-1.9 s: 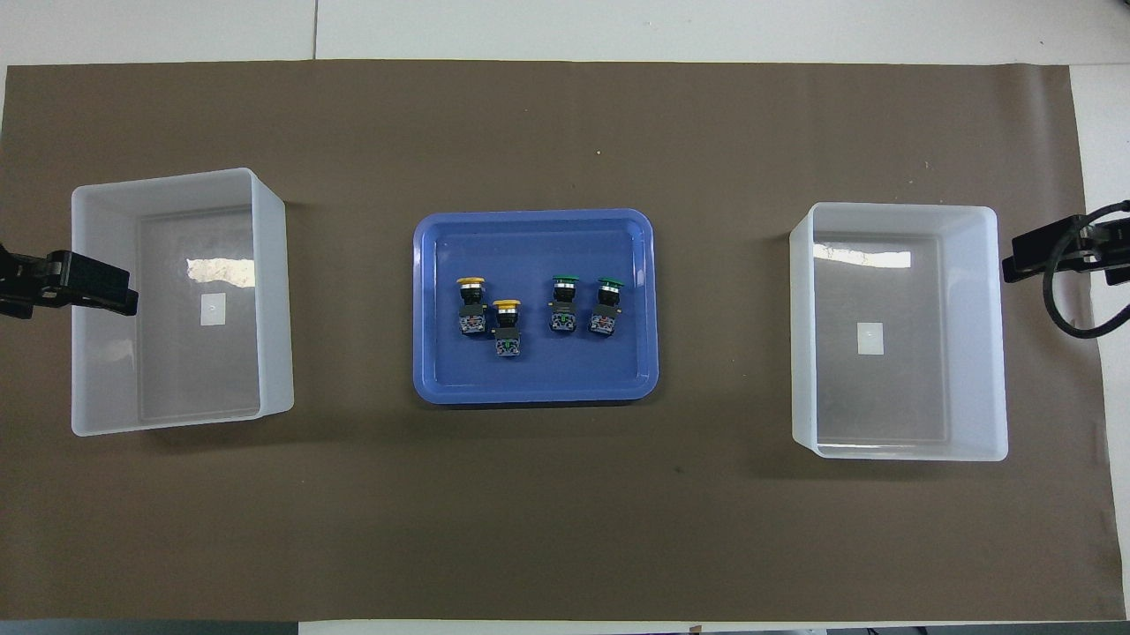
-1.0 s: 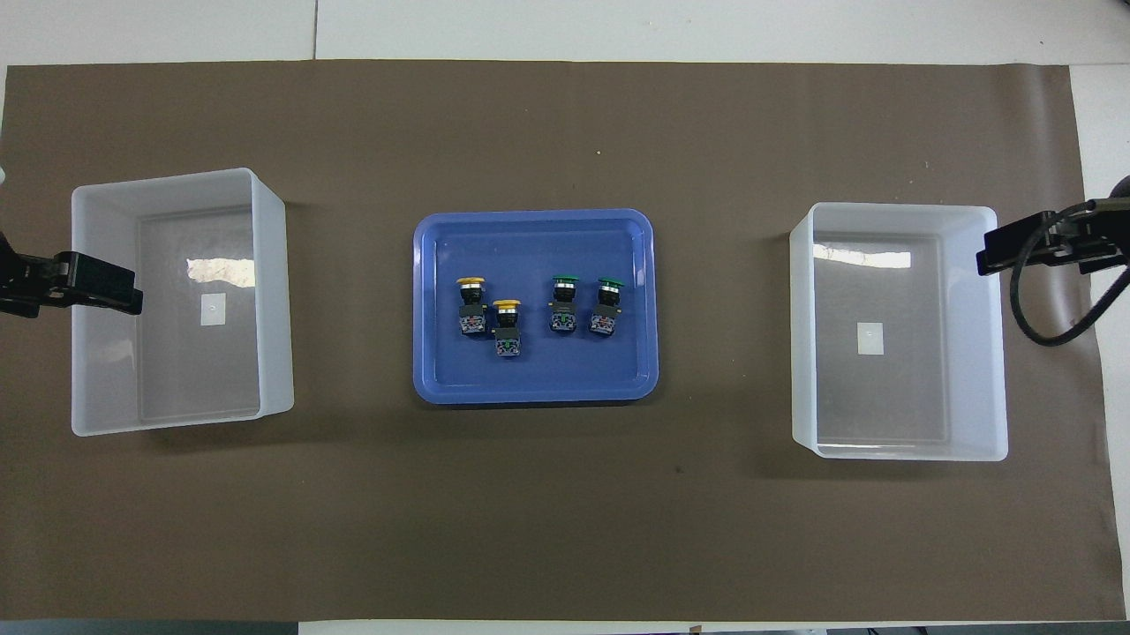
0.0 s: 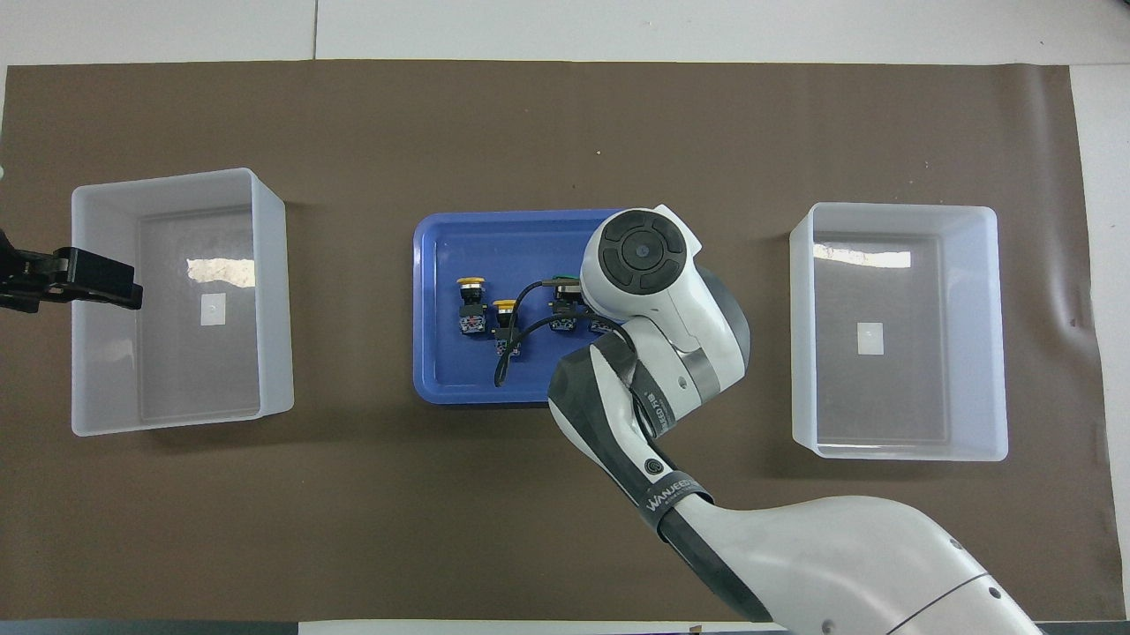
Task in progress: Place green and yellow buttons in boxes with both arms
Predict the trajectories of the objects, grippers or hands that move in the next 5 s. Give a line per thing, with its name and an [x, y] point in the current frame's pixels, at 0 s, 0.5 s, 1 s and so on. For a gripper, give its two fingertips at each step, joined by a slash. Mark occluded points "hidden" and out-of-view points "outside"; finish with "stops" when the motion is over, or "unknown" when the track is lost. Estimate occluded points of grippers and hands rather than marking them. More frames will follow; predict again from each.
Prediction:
green button: hidden hidden hidden [611, 291] [770, 275] [864, 293] [889, 319] [885, 326] [880, 330] [881, 330] hidden
robot's left gripper: [129, 296]/[31, 301] [130, 296]/[33, 300] [156, 287]/[61, 290] [260, 289]/[173, 291] [303, 278]/[220, 283] [490, 286]/[421, 295] [547, 320]/[489, 326] [545, 324]/[492, 329] [541, 333]/[491, 338] [532, 340]/[506, 342] [523, 331]/[496, 333]
robot's right gripper: [630, 299]/[585, 297] [624, 305]/[584, 302] [624, 314]/[586, 311] [620, 312]/[592, 309] [778, 276]/[744, 277] [922, 305]/[892, 308] [911, 327]/[883, 331] [911, 334]/[874, 338] [947, 310]/[881, 319] [942, 300]/[874, 312] [891, 275]/[817, 287]

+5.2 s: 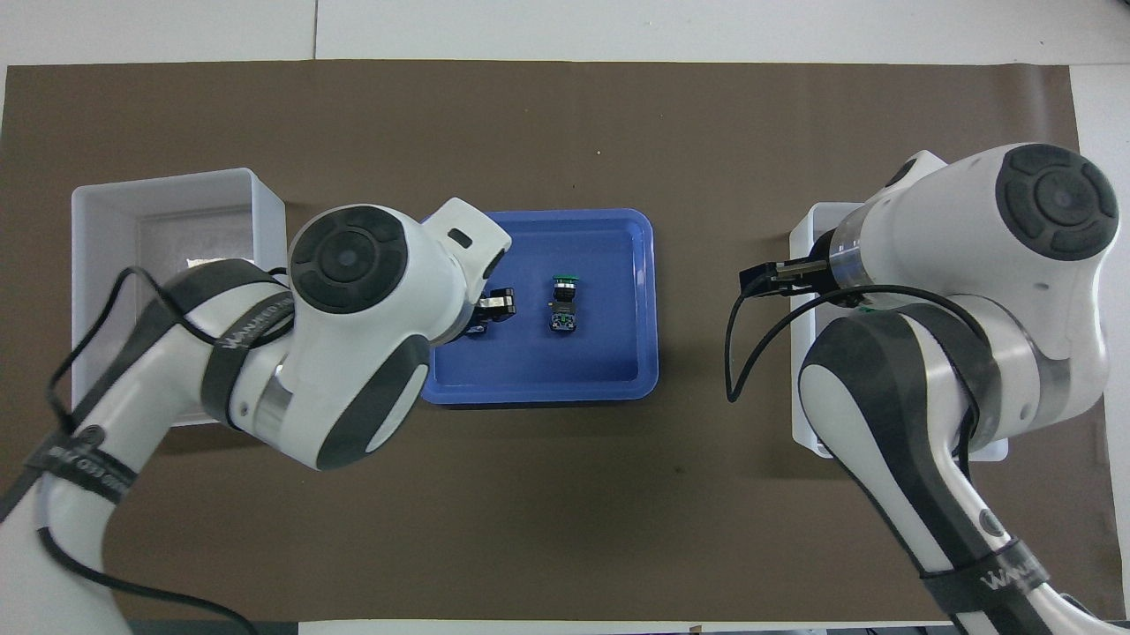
yellow button: hidden [168, 252] [188, 276] [213, 304] [225, 314] [231, 319] [231, 319] [231, 319] hidden [231, 319] [231, 319]
green button: [563, 303] [563, 303] hidden hidden hidden hidden hidden [891, 321] [867, 335] [867, 343] [872, 344]
robot's left gripper: [476, 311]/[444, 316] [197, 276]/[163, 278] [201, 298]/[172, 299] [238, 326]/[211, 326] [249, 335]/[223, 335] [255, 331]/[194, 329] [193, 285]/[118, 281] [376, 249]/[299, 252] [496, 281]/[432, 283] [507, 295]/[450, 296] [506, 311]/[455, 311]
robot's right gripper: [828, 279]/[753, 287] [701, 282]/[630, 280] [599, 290]/[537, 292] [590, 291]/[544, 292] [587, 303]/[545, 305] [585, 308]/[557, 309] [818, 294]/[784, 300] [902, 321]/[875, 332] [875, 330]/[851, 344] [876, 336]/[852, 350] [879, 338]/[855, 351]

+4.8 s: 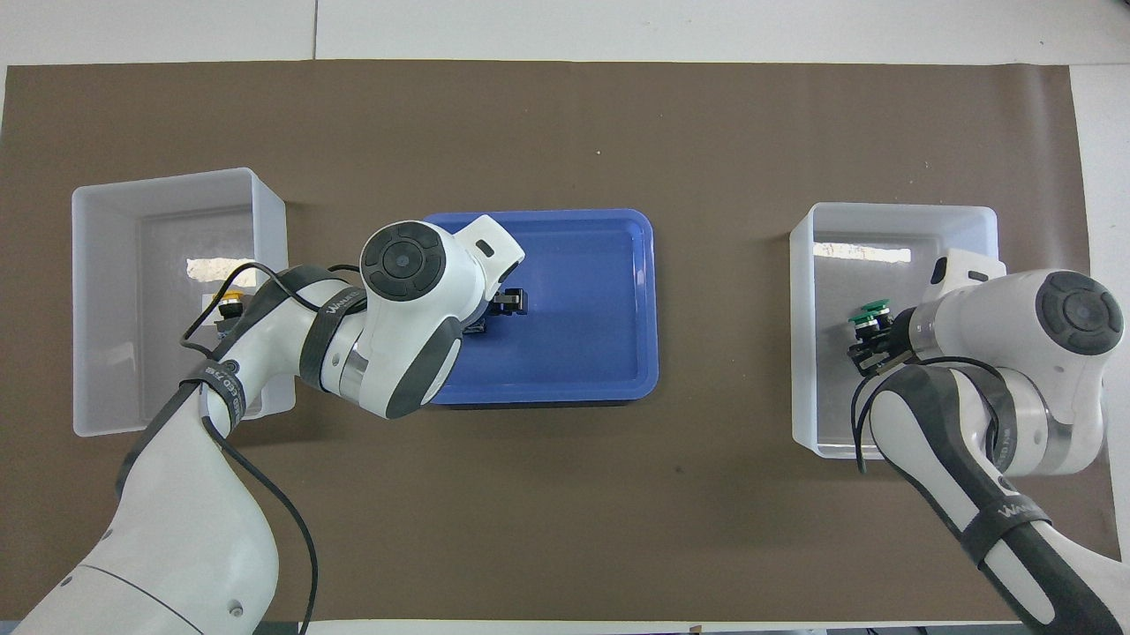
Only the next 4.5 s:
yellow button: [471, 305] hidden hidden [236, 248] [98, 274] [127, 300] [163, 335] [177, 347] stops
robot's left gripper: [507, 303]/[452, 303] [496, 315]/[469, 314] [476, 300]/[448, 300] [237, 251]/[201, 255] [128, 294]/[97, 297] [185, 342]/[158, 345] [193, 355]/[166, 358] [195, 345]/[147, 350] [116, 273]/[38, 279] [107, 306]/[15, 306]
robot's right gripper: [879, 338]/[855, 351] [876, 339]/[853, 351] [861, 346]/[837, 357] [867, 345]/[838, 358] [914, 318]/[854, 345] [996, 284]/[919, 317] [1056, 300]/[962, 321] [1093, 311]/[998, 324] [1097, 307]/[1001, 316] [1105, 297]/[1010, 303]

